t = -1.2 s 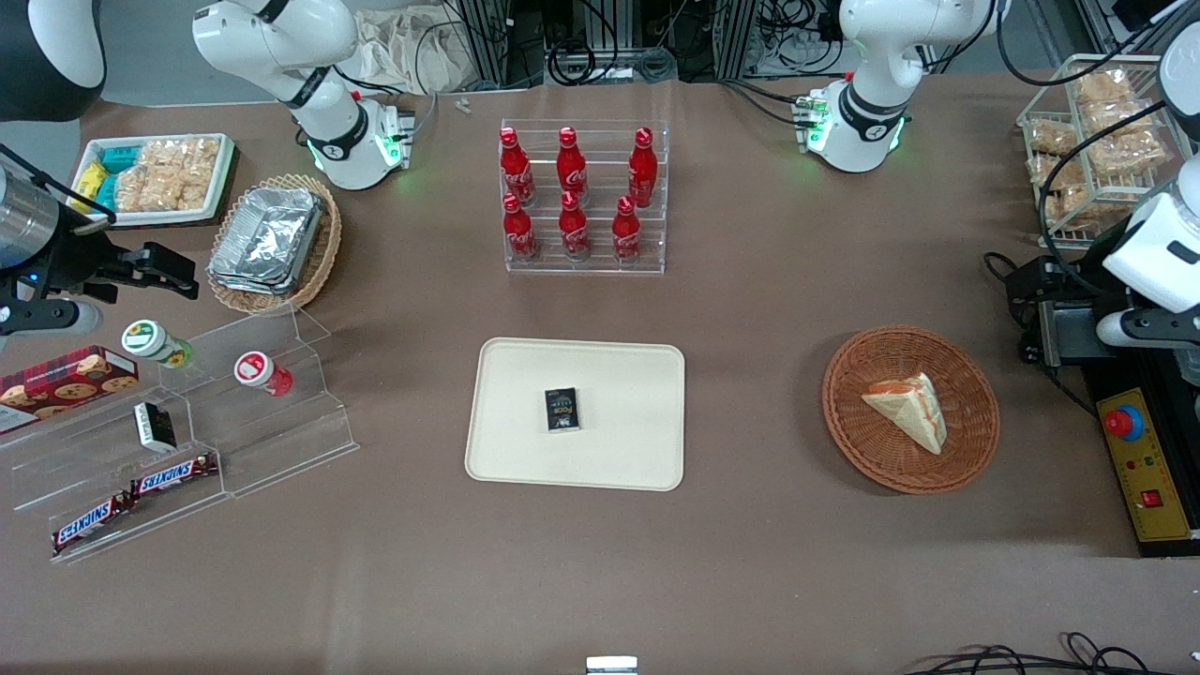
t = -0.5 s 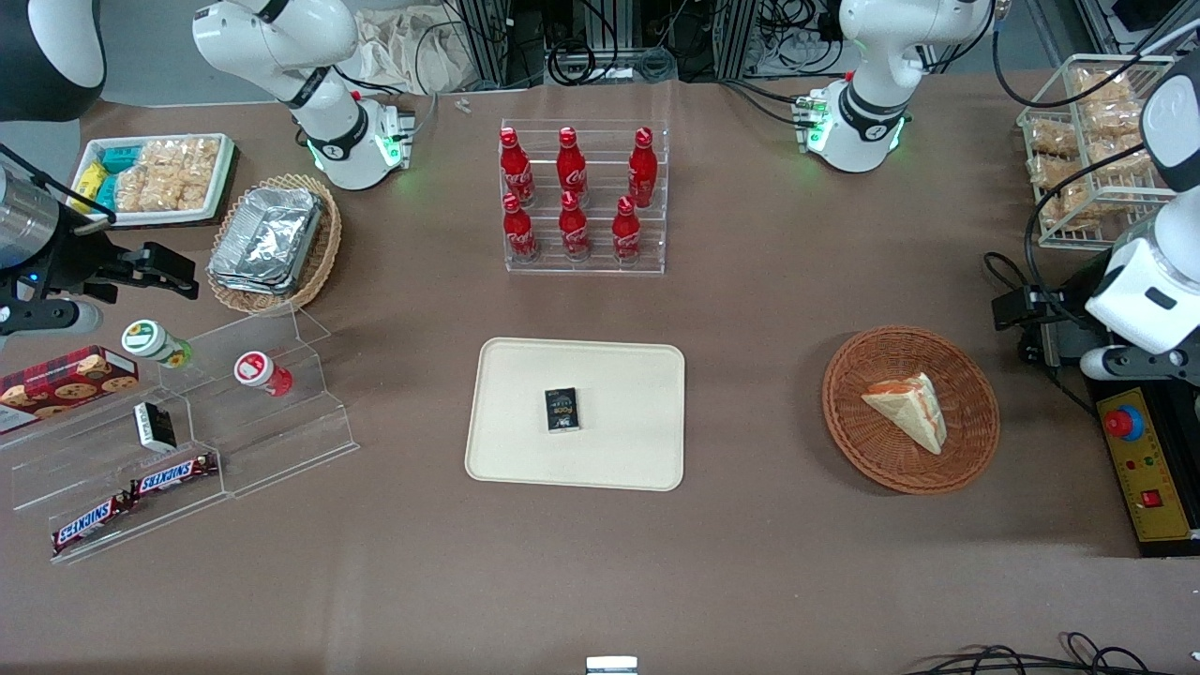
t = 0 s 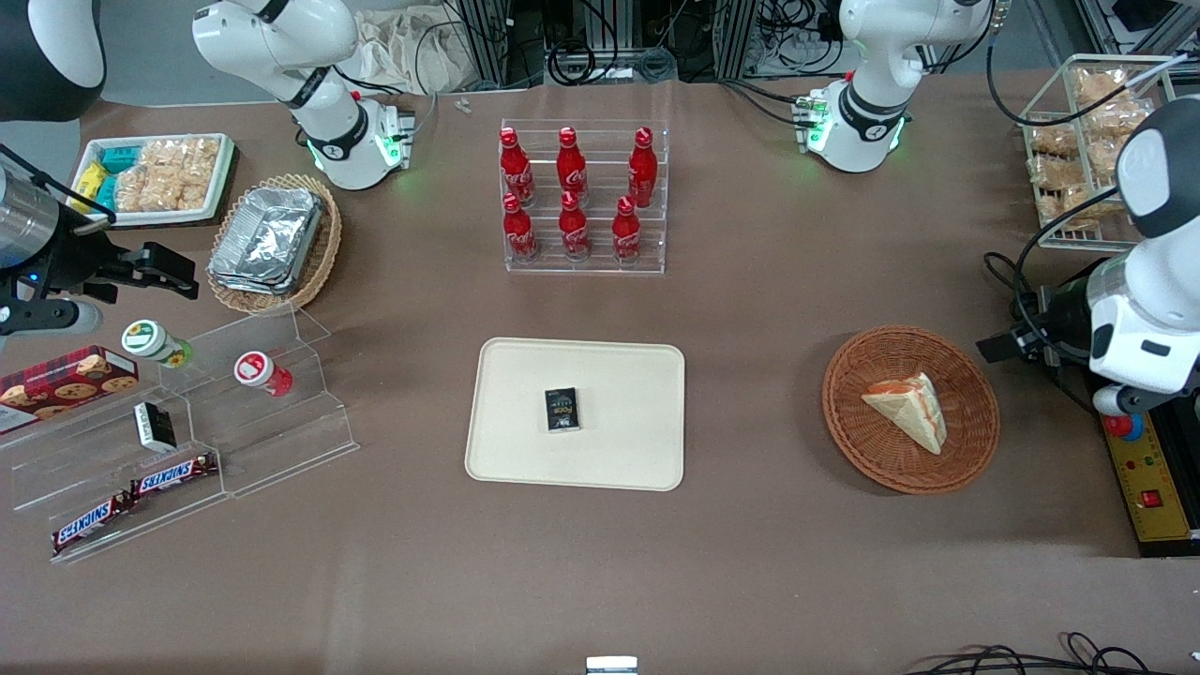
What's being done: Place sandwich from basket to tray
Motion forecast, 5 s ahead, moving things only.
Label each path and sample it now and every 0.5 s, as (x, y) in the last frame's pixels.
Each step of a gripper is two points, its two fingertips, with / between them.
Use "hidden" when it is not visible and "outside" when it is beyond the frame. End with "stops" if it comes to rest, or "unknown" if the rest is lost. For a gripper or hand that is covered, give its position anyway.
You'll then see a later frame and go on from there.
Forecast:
triangular wrapped sandwich: (909, 409) (909, 409) (909, 409) (909, 409) (907, 411) (904, 411) (904, 405) hidden hidden hidden (656, 414)
gripper: (990, 361)/(1050, 333) (968, 401)/(1013, 363) (938, 423)/(971, 383) (923, 428)/(952, 388) (909, 434)/(934, 397) (908, 427)/(918, 412) (899, 406)/(909, 398) (714, 398)/(725, 394) (662, 420)/(672, 418) (631, 429)/(675, 424) (759, 443)/(823, 430)

